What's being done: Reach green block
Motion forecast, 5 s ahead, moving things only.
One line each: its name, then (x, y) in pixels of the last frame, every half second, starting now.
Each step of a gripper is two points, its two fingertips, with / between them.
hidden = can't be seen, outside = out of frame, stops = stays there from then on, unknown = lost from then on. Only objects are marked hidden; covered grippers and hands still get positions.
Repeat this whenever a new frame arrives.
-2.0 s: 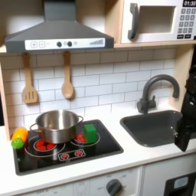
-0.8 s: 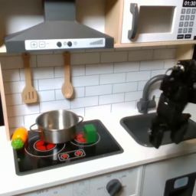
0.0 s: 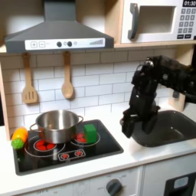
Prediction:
gripper: (125, 135)/(141, 131) (110, 131)/(126, 127) (98, 127)/(114, 124) (89, 125)/(104, 122) (84, 125)/(100, 122) (83, 127)/(98, 124) (80, 128)/(95, 125) (80, 129)/(95, 126) (79, 130)/(95, 127) (80, 133)/(95, 130) (80, 135)/(95, 132)

